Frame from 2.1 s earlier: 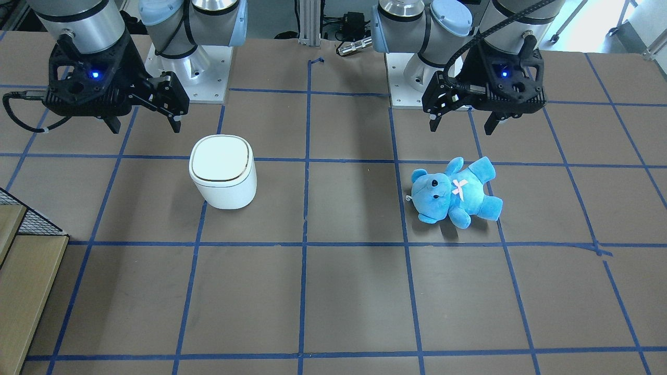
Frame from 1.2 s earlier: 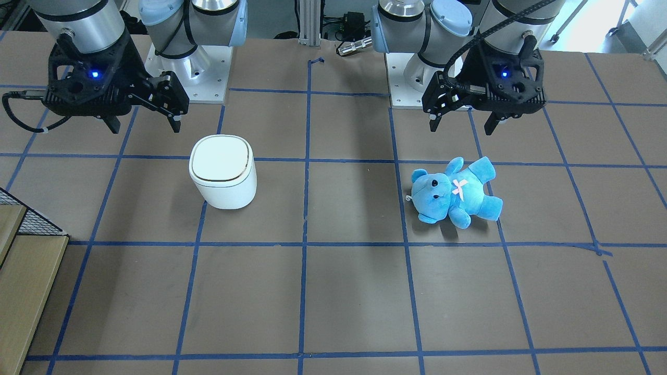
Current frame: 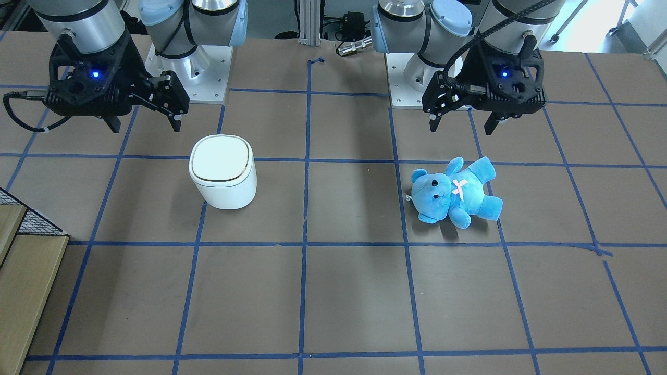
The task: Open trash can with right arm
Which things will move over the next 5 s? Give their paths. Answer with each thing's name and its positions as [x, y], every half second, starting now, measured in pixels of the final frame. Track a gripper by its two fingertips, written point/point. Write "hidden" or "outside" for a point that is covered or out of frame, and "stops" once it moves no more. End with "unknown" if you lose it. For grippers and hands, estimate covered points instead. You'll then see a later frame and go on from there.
robot's right gripper: [177, 127]/[122, 128] [177, 126]/[123, 127] [178, 126]/[123, 127] [187, 112]/[136, 112] [195, 110]/[168, 111] [205, 114]/[205, 114] [217, 124]/[217, 124] [216, 129]/[216, 129] [205, 142]/[205, 142] [207, 151]/[207, 151] [211, 152]/[211, 152]

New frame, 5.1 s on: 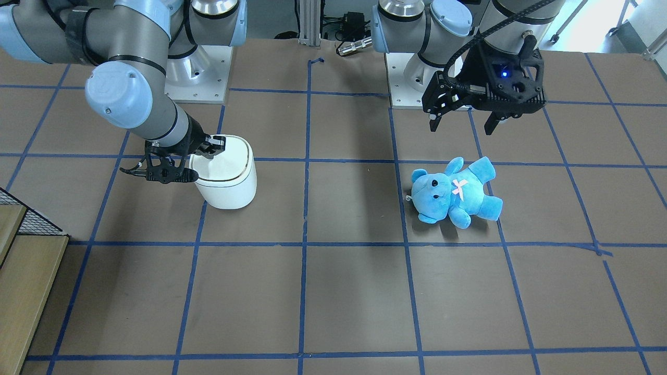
robot's right gripper: [211, 153]/[211, 153] [211, 153]/[211, 153] [209, 149]/[209, 149] [200, 126]/[200, 126] [187, 111]/[186, 111] [186, 131]/[145, 132] [171, 148]/[115, 148] [165, 150]/[109, 148] [163, 148]/[105, 146] [170, 145]/[113, 145] [172, 137]/[114, 137]

